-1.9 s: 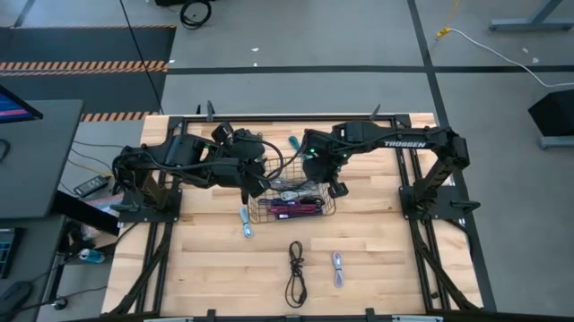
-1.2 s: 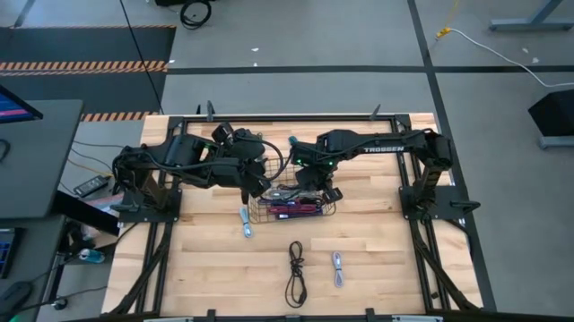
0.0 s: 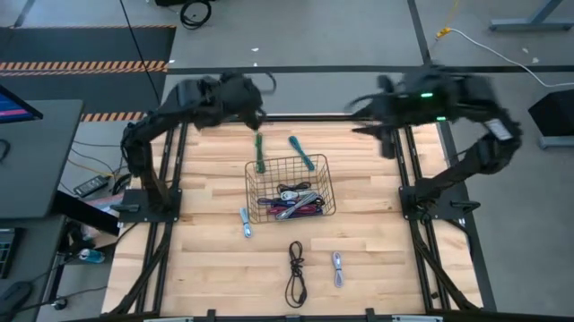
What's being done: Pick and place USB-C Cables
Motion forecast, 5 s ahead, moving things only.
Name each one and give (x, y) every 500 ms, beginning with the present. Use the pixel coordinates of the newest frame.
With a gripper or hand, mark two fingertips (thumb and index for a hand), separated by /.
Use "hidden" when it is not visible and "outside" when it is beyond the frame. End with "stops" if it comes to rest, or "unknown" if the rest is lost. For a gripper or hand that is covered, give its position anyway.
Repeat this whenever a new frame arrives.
green bundled cable: (259, 153) (259, 153) (259, 153) (259, 153) (261, 152) (264, 150) hidden hidden hidden (289, 189) (291, 197)
robot's left gripper: (236, 94)/(249, 102) (242, 95)/(255, 100) (258, 117)/(269, 121) (259, 127)/(268, 132) (254, 156)/(264, 160) (262, 155)/(271, 159) (266, 154)/(267, 155) (274, 139)/(275, 140) (286, 174)/(286, 175) (285, 189)/(285, 190) (286, 197)/(286, 198)
robot's right gripper: (352, 131)/(352, 118) (396, 128)/(394, 114) (404, 139)/(401, 126) (405, 138)/(402, 124) (406, 140)/(403, 126) (406, 141)/(403, 128) (406, 141)/(403, 128) (406, 141)/(403, 128) (404, 136)/(401, 123) (395, 135)/(392, 122) (392, 136)/(389, 123)

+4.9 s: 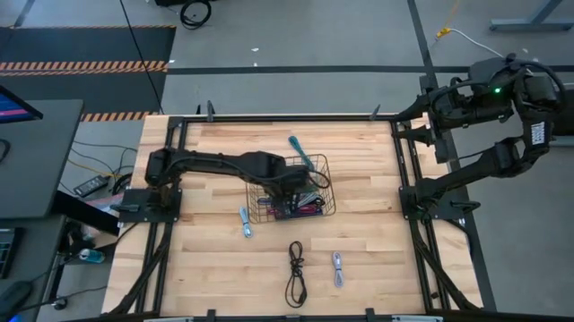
robot's left gripper: (287, 196)/(287, 197) (285, 196)/(285, 197) (286, 191)/(287, 199) (290, 184)/(294, 192) (317, 173)/(321, 181) (331, 150)/(334, 159) (294, 126)/(300, 135) (283, 135)/(289, 144) stops
robot's right gripper: (392, 136)/(389, 123) (392, 136)/(389, 123) (392, 136)/(389, 123) (390, 135)/(387, 121) (382, 131)/(380, 117) (371, 105)/(373, 90) (375, 82)/(382, 66) (339, 80)/(343, 67) (314, 99)/(317, 89) (304, 123)/(307, 115) (299, 143)/(302, 134)

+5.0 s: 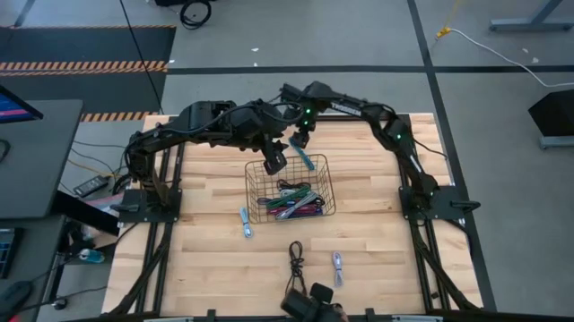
teal bundled cable: (301, 153) (301, 153) (301, 153) (301, 153) (301, 153) (301, 153) (302, 155) (301, 155) (297, 150) (295, 131) (309, 127)
robot's right gripper: (299, 144)/(302, 135) (292, 149)/(296, 140) (289, 152)/(294, 144) (304, 153)/(308, 146) (301, 155)/(305, 148) (303, 153)/(307, 144) (305, 164)/(309, 154) (304, 162)/(307, 155) (303, 159)/(303, 158) (300, 140)/(300, 139) (318, 132)/(318, 132)

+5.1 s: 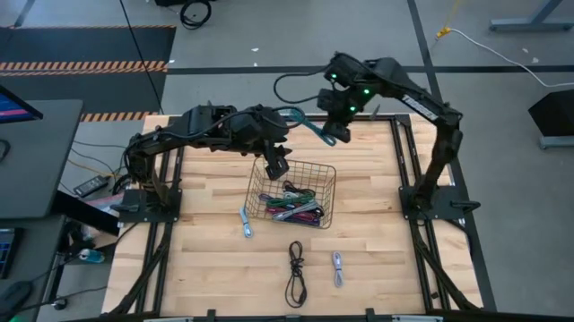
teal bundled cable: (312, 127) (308, 155) (303, 184) (304, 193) (304, 196) (301, 203) stops
robot's left gripper: (286, 140)/(291, 151) (286, 140)/(291, 151) (285, 141)/(289, 151) (285, 141)/(289, 152) (285, 141)/(290, 151) (285, 141)/(289, 151) (284, 141)/(289, 151) (280, 140)/(286, 149) (255, 133)/(264, 140) (246, 175)/(256, 179) (233, 219)/(243, 217)
robot's right gripper: (322, 135)/(322, 135) (325, 166)/(325, 166) (314, 191)/(314, 191) (313, 202)/(313, 202) (312, 201)/(312, 200) (313, 202)/(312, 199) (308, 190)/(306, 184) (326, 122)/(326, 114) (368, 68)/(373, 60) (382, 62)/(387, 54) (372, 65)/(376, 57)

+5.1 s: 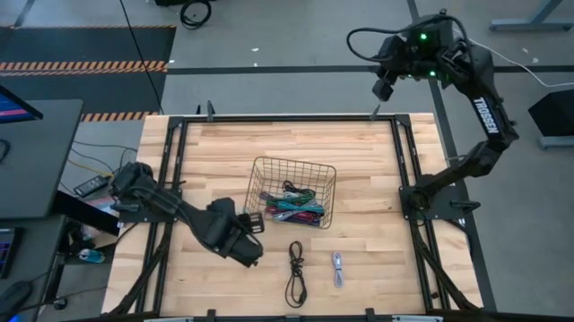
light blue bundled cable: hidden (245, 222) (245, 222) (245, 222) (245, 222) (245, 221) (245, 220) (246, 221) (248, 221) (252, 219) (259, 197)
robot's left gripper: (234, 222)/(244, 220) (240, 236)/(249, 234) (240, 233)/(249, 230) (243, 230)/(252, 227) (242, 239)/(251, 237) (243, 236)/(252, 234) (242, 231)/(250, 229) (243, 229)/(252, 226) (245, 233)/(254, 231) (252, 234)/(253, 234) (253, 210)/(254, 210)

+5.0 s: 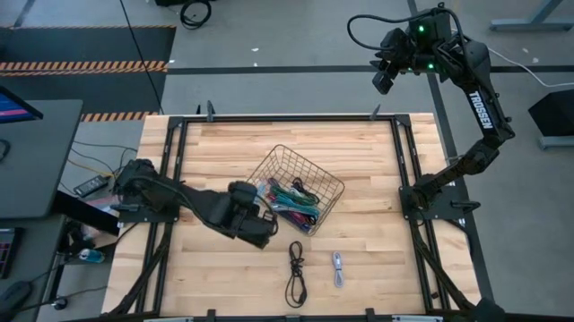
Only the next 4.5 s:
light blue bundled cable: (259, 197) (280, 183) (296, 177) (296, 189) (295, 196) stops
gray laptop: hidden hidden hidden (7, 195) (13, 184) (14, 178) stops
hand: outside outside outside outside (17, 206)/(18, 209) (10, 197)/(27, 198) (7, 228)/(22, 227) (4, 260)/(17, 257) (1, 284)/(12, 278) (1, 284)/(14, 274)
robot's left gripper: (253, 210)/(254, 210) (268, 175)/(268, 176) (287, 180)/(287, 181) (287, 185)/(287, 186) (286, 192)/(286, 193) (293, 187)/(290, 194) (308, 171)/(307, 181) (284, 135)/(289, 144) (266, 133)/(273, 141) (265, 131)/(273, 138)
robot's right gripper: (370, 63)/(374, 56) (370, 64)/(375, 57) (370, 65)/(375, 59) (370, 66)/(376, 61) (367, 71)/(373, 67) (364, 74)/(369, 69) (366, 70)/(371, 64) (378, 62)/(384, 56) (388, 58)/(394, 53) (389, 59)/(395, 54)

